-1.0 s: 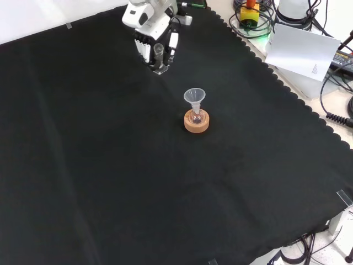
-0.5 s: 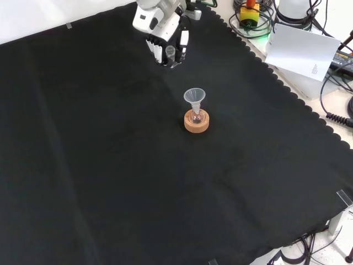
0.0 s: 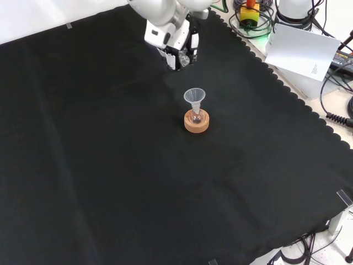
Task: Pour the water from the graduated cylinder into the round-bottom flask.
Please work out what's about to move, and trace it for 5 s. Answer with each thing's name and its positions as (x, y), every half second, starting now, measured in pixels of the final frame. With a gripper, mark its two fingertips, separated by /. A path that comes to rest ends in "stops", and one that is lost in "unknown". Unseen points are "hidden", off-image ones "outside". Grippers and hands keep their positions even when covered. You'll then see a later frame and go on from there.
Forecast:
clear graduated cylinder: (183, 59) (188, 65) (189, 68) (190, 72) stops
robot gripper: (176, 67)/(191, 62) (181, 74)/(196, 67) (181, 77)/(196, 69) (182, 81)/(196, 72) stops

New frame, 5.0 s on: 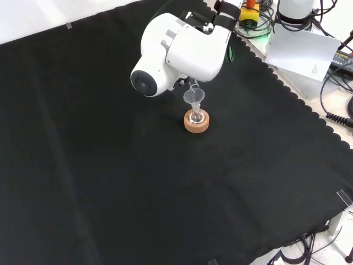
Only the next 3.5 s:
clear graduated cylinder: (191, 74) (191, 74) (192, 72) (190, 71) (189, 72) (186, 69) (183, 63) (180, 62)
robot gripper: (183, 82)/(196, 72) (183, 82)/(197, 72) (184, 81)/(198, 71) (182, 80)/(196, 70) (181, 81)/(195, 71) (179, 78)/(193, 69) (174, 73)/(189, 65) (171, 71)/(186, 65)

